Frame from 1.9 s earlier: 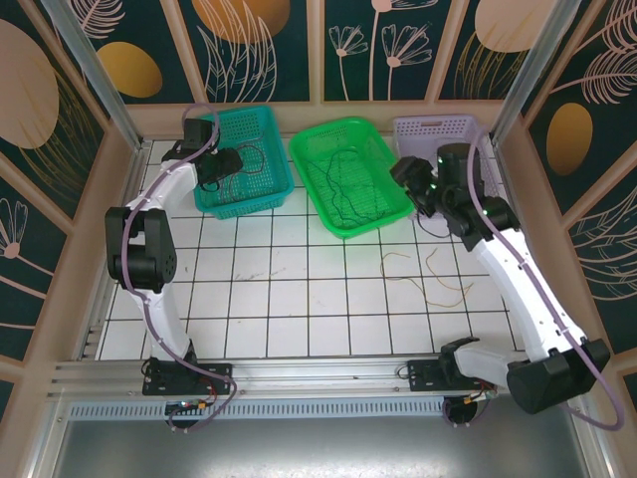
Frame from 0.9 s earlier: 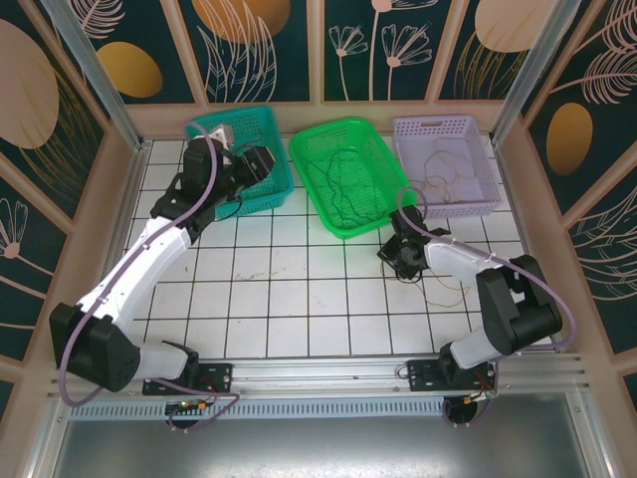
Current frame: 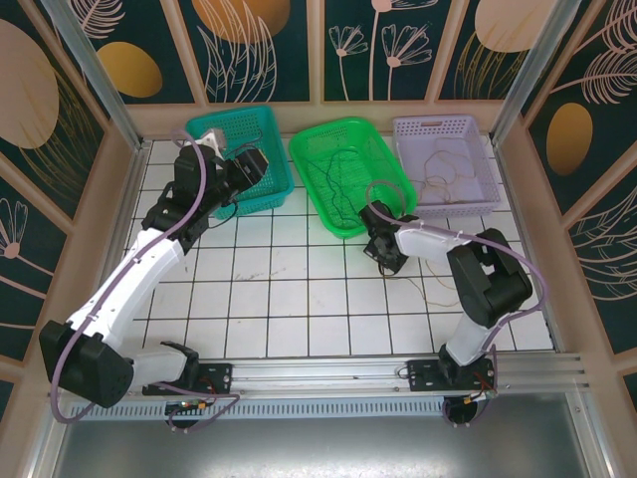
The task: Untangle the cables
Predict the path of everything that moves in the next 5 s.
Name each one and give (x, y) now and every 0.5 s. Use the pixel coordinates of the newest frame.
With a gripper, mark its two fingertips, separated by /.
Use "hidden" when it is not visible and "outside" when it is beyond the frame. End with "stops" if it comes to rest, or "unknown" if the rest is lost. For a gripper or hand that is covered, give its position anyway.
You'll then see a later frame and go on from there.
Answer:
yellow cable: (425, 279) (408, 249) (455, 154) (463, 136) (455, 155) (447, 168) (446, 170) (445, 170) (444, 170) stops
robot's left gripper: (245, 166)/(260, 157) (259, 181)/(273, 173) (267, 187)/(280, 180) (267, 189)/(280, 182) (264, 181)/(277, 173) (261, 183)/(274, 175) (268, 179)/(283, 172) (271, 179)/(285, 172) (271, 180)/(284, 172) (272, 183)/(286, 175) (276, 186)/(289, 178)
robot's right gripper: (385, 257)/(386, 258) (412, 185)/(412, 185) (482, 37)/(482, 37) outside (479, 98)/(480, 100) (464, 117)/(478, 130) (497, 119)/(508, 136) (487, 128)/(490, 148) (484, 129)/(484, 143) (480, 128)/(480, 129) (484, 105)/(484, 106)

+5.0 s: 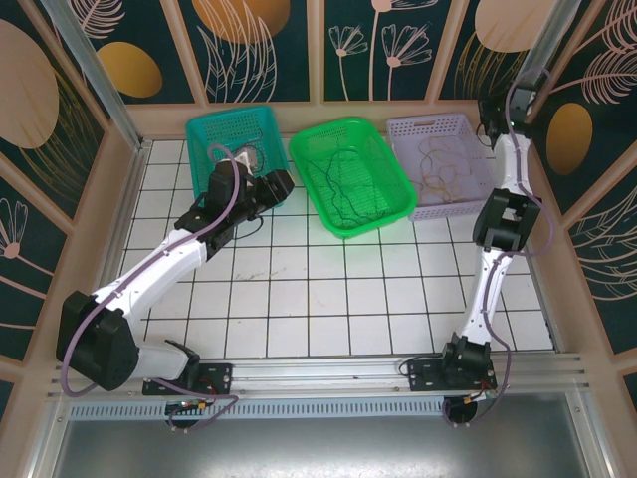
robot's left gripper: (276, 186)/(289, 178) (276, 186)/(290, 178) (274, 186)/(287, 178) (272, 191)/(285, 183) (269, 198)/(282, 190) (265, 205)/(278, 196) (265, 208)/(277, 199) (264, 212)/(276, 203) (264, 213)/(276, 204) (261, 216)/(273, 207) (241, 216)/(265, 198)
robot's right gripper: (484, 104)/(484, 106) (460, 106)/(464, 123) (455, 129)/(460, 146) (462, 131)/(462, 131) (454, 116)/(455, 117) (464, 115)/(469, 130) (458, 131)/(461, 145) (465, 138)/(465, 139) (457, 118)/(457, 118) (441, 131)/(441, 131) (446, 139)/(462, 167)

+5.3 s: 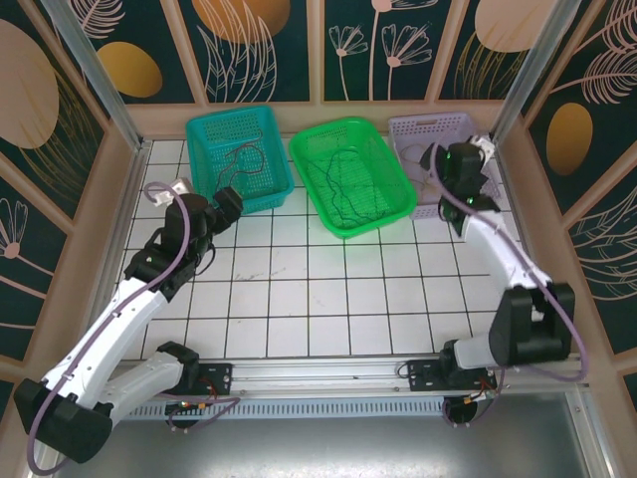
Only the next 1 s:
robot's left gripper: (199, 216)/(229, 195) (165, 241)/(200, 233) (165, 227)/(200, 218)
robot's right gripper: (439, 152)/(469, 172) (431, 223)/(464, 231) (433, 222)/(466, 227)

